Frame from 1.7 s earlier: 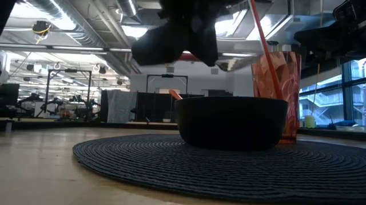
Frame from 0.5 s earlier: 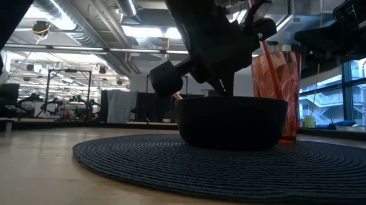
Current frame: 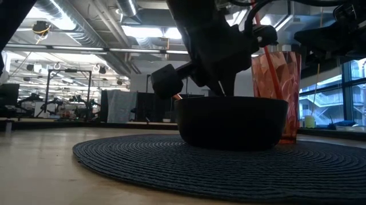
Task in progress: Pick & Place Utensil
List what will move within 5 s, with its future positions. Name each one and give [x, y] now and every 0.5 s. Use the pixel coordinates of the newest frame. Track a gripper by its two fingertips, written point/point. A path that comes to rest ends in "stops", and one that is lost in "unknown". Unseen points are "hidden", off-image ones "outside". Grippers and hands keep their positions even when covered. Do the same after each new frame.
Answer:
pink-handled utensil: [226, 102] [227, 108] [222, 115] stops
robot's left gripper: [228, 102]/[227, 102] [231, 107]/[229, 108] [233, 104]/[226, 108] [196, 37]/[195, 39] [153, 32]/[153, 32] outside [90, 7]/[90, 7] [88, 24]/[88, 24] [88, 29]/[88, 29] [97, 42]/[97, 42] [93, 45]/[93, 45]
robot's right gripper: [299, 34]/[299, 34] [299, 34]/[299, 34] [299, 34]/[299, 34] [299, 35]/[298, 35] [300, 35]/[300, 36] [308, 26]/[308, 26] [312, 22]/[312, 22] [316, 19]/[316, 20] [314, 24]/[314, 24] [309, 30]/[309, 30] [310, 43]/[310, 43]

